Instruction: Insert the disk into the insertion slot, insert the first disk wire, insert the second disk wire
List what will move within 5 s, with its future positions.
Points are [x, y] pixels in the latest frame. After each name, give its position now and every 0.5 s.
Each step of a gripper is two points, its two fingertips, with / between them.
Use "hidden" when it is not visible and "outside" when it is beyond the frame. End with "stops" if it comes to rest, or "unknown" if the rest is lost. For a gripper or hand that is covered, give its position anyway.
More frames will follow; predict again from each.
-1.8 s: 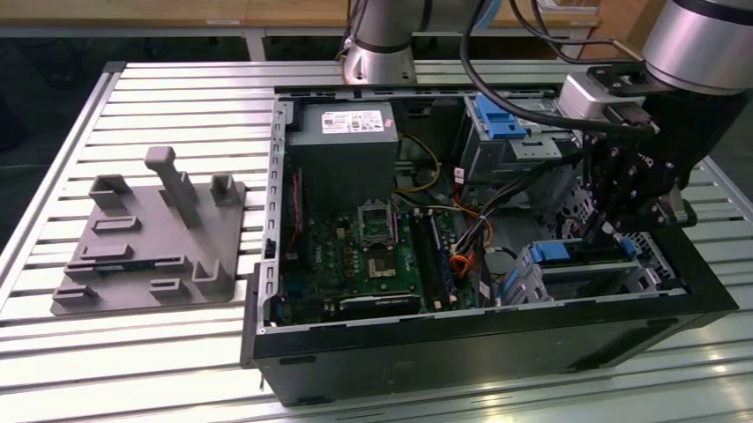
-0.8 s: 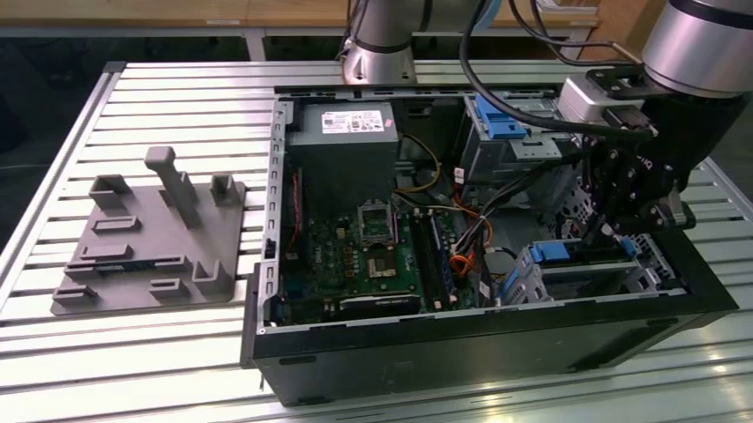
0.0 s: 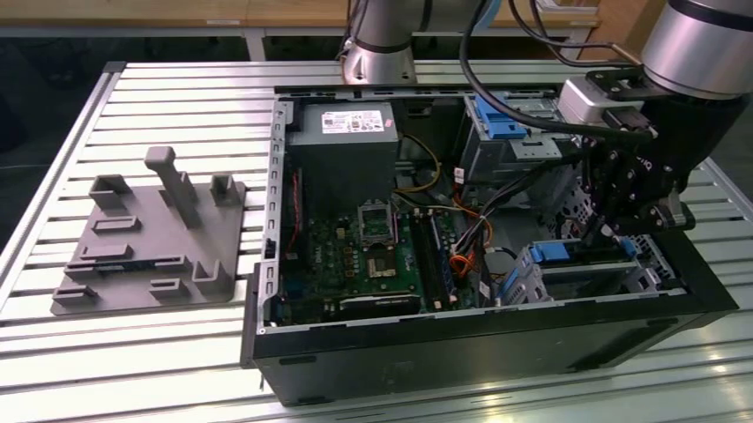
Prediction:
gripper: [591, 242]/[594, 245] [591, 243]/[594, 246] [592, 243]/[594, 246] [592, 244]/[594, 247] [590, 245]/[593, 248] [591, 244]/[593, 248] [592, 243]/[594, 246] [596, 227]/[606, 240] [603, 209]/[621, 231] [613, 196]/[633, 218] [614, 195]/[633, 218]

